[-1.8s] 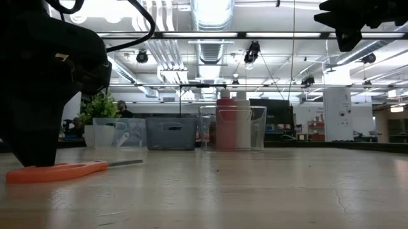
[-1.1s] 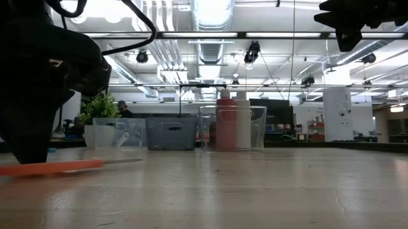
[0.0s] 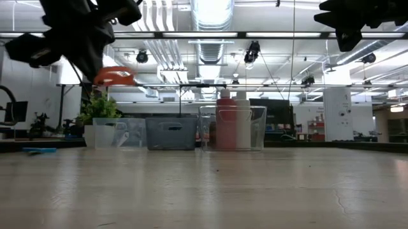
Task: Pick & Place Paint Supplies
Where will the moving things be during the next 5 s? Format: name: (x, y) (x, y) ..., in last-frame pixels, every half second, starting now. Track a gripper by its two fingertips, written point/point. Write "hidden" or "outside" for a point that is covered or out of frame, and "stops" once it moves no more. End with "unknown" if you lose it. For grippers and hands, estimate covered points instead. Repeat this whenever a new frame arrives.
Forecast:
orange-handled scissors: (119, 78) (127, 82) (129, 87) (133, 99) (129, 120) (132, 138) (131, 144) stops
robot's left gripper: (100, 84)/(102, 83) (113, 83)/(115, 83) (114, 91)/(115, 90) (122, 99)/(123, 99) (121, 120)/(122, 120) (118, 121)/(123, 121) (112, 108)/(118, 108) (76, 101)/(84, 101) (58, 129)/(68, 129) (49, 147)/(59, 147) (47, 154)/(57, 153)

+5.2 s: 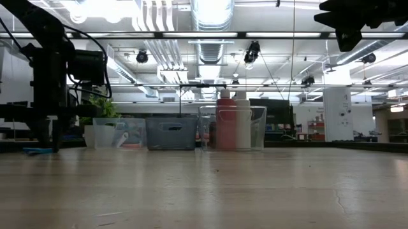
blue-handled tool: (40, 151) (57, 128) (74, 106) (99, 84) (117, 86) (129, 106) (134, 121) (133, 131) (133, 137) stops
robot's left gripper: (47, 154)/(56, 154) (60, 146)/(61, 146) (78, 113)/(79, 113) (107, 88)/(107, 88) (125, 84)/(125, 84) (137, 103)/(138, 103) (143, 120)/(143, 120) (142, 125)/(144, 125) (141, 125)/(146, 125) (147, 105)/(151, 104) (164, 47)/(164, 47)

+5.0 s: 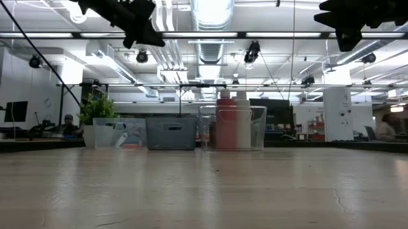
robot's left gripper: (164, 47)/(164, 47) (164, 13)/(164, 13) (142, 13)/(142, 13) (114, 14)/(114, 14) (101, 23)/(101, 23) (104, 35)/(104, 35) (111, 67)/(111, 67) (112, 83)/(113, 82) stops

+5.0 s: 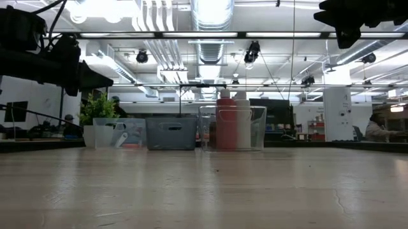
robot's right gripper: (318, 9)/(314, 17) (323, 30)/(318, 38) (331, 39)/(327, 47) (331, 42)/(327, 50) stops

